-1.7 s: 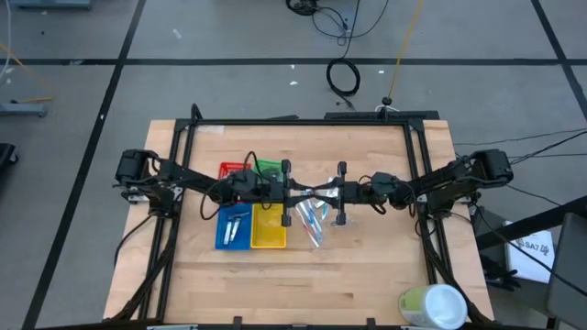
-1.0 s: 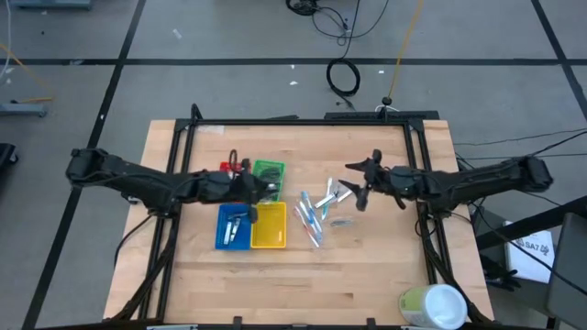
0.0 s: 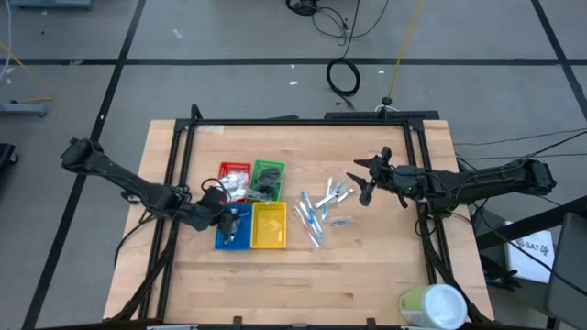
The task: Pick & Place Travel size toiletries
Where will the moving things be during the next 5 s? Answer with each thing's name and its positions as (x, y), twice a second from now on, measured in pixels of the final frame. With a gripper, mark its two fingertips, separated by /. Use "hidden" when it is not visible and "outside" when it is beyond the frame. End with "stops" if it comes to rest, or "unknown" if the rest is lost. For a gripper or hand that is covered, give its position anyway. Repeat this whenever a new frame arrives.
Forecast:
clear packet with grey toiletry: (341, 222) (341, 222) (341, 222) (341, 222) (341, 222) (341, 222) (336, 219) (323, 207) (317, 202) (316, 201) (306, 197)
robot's left gripper: (238, 216)/(239, 217) (237, 219)/(240, 222) (236, 217)/(243, 225) (238, 191)/(239, 208) (239, 188)/(241, 206) (241, 184)/(244, 200) (241, 184)/(244, 200) (251, 177)/(256, 194) (277, 181)/(280, 200) (298, 185)/(299, 202) (300, 186)/(301, 201)
robot's right gripper: (347, 172)/(353, 161) (347, 172)/(353, 161) (347, 172)/(353, 161) (341, 193)/(343, 182) (340, 222)/(341, 211) (340, 227)/(340, 218) (337, 221)/(337, 220) (317, 206)/(316, 205) (317, 201)/(317, 200) (317, 200)/(317, 199) (309, 194)/(309, 193)

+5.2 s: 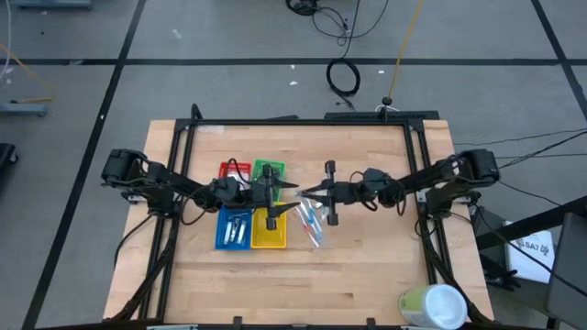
clear packet with grey toiletry: (300, 194) (298, 194) (295, 194) (295, 194) (289, 189) (273, 191) (249, 207) (235, 222) (233, 226) stops
robot's left gripper: (300, 187)/(301, 202) (300, 188)/(301, 201) (300, 189)/(301, 199) (300, 193)/(300, 195) (299, 190)/(299, 192) (276, 187)/(276, 189) (248, 208)/(249, 210) (235, 226)/(235, 227) (232, 224)/(236, 229) (238, 217)/(238, 229) (238, 182)/(240, 199)
robot's right gripper: (301, 193)/(301, 192) (297, 194)/(297, 193) (297, 194)/(297, 193) (297, 194)/(297, 193) (302, 195)/(303, 184) (332, 187)/(334, 174) (350, 176)/(353, 165) (350, 176)/(353, 165) (351, 176)/(353, 165) (346, 180)/(349, 169) (347, 192)/(351, 182)

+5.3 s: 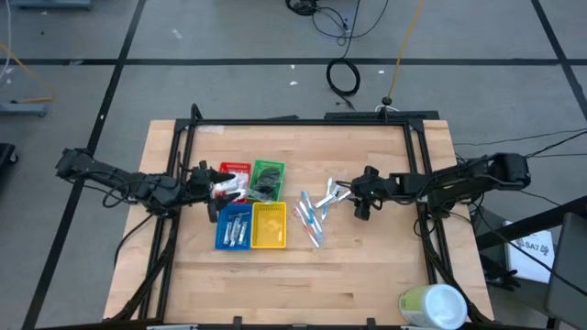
wrapped white mini toothpaste tube: (345, 195) (347, 200) (342, 202) (333, 198) (319, 190) (314, 205) (309, 215) (305, 210) (306, 202) (312, 197) (314, 196)
robot's left gripper: (237, 176)/(241, 193) (237, 176)/(241, 193) (237, 176)/(241, 193) (239, 177)/(244, 193) (258, 169)/(266, 185) (284, 183)/(286, 204) (313, 200)/(309, 221) (313, 200)/(310, 221) (311, 192)/(310, 214) (308, 185)/(307, 207) (312, 185)/(311, 208)
robot's right gripper: (348, 199)/(350, 189) (347, 206)/(349, 197) (349, 207)/(349, 205) (332, 196)/(332, 193) (321, 185)/(321, 182) (317, 206)/(316, 203) (308, 216)/(306, 213) (306, 211)/(305, 208) (304, 203)/(304, 199) (313, 199)/(312, 196) (315, 197)/(314, 194)

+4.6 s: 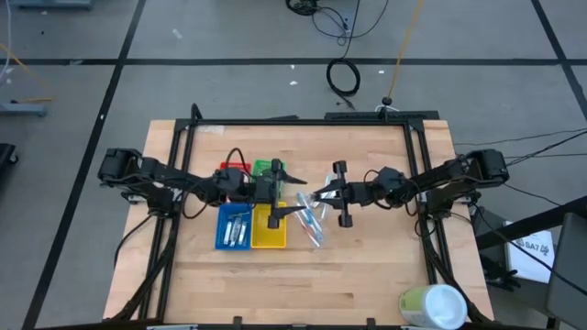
wrapped white mini toothpaste tube: (314, 196) (314, 196) (314, 196) (311, 194) (296, 195) (261, 201) (244, 220) (237, 224) stops
robot's left gripper: (308, 184)/(307, 207) (316, 186)/(315, 208) (318, 186)/(317, 207) (318, 196)/(318, 197) (305, 190)/(305, 192) (264, 196)/(264, 198) (248, 219)/(248, 220) (237, 218)/(238, 218) (236, 216)/(239, 219) (237, 218)/(243, 225) (246, 186)/(248, 201)
robot's right gripper: (314, 198)/(314, 195) (315, 197)/(314, 194) (314, 198)/(314, 195) (313, 199)/(313, 194) (313, 193)/(314, 178) (331, 185)/(334, 171) (331, 184)/(334, 172) (332, 184)/(334, 172) stops

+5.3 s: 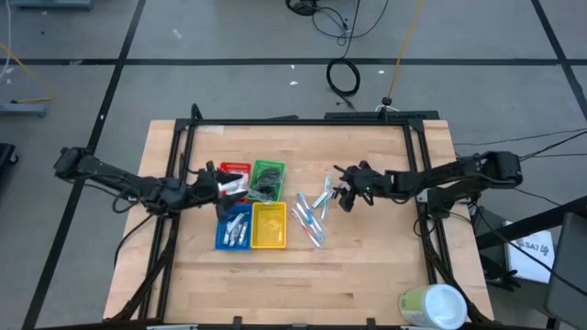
robot's right gripper: (333, 188)/(338, 180) (334, 187)/(339, 180) (346, 178)/(351, 171) (339, 199)/(341, 191) (354, 202)/(357, 197) (352, 195)/(352, 193) (348, 190)/(348, 190) (345, 189)/(349, 181) (342, 191)/(348, 182) (341, 196)/(346, 188) (343, 196)/(343, 194)

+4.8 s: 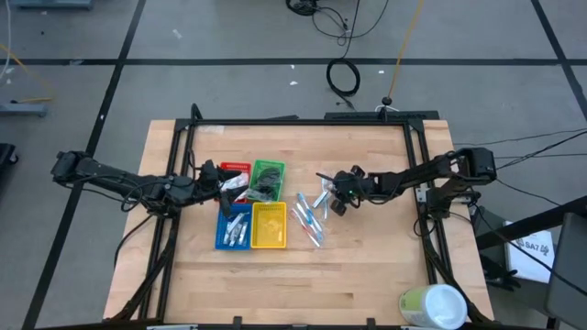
white tube in clear wrapper: (331, 188) (336, 183) (319, 182) (314, 184) (306, 189) (305, 190) (305, 191) (304, 193) (304, 192) (303, 192) (280, 203)
robot's left gripper: (243, 173)/(249, 186) (243, 172)/(249, 186) (255, 174)/(261, 188) (275, 179)/(279, 194) (305, 188)/(307, 205) (316, 184)/(317, 202) (317, 190)/(317, 203) (317, 189)/(317, 205) (317, 192)/(317, 204) (317, 196)/(316, 201) (305, 193)/(305, 197)
robot's right gripper: (344, 196)/(345, 194) (336, 187)/(337, 185) (318, 187)/(318, 184) (312, 190)/(312, 187) (303, 195)/(303, 192) (303, 196)/(303, 193) (304, 198)/(304, 195) (305, 201)/(305, 198) (304, 201)/(303, 199) (303, 201)/(302, 195) (321, 203)/(317, 186)

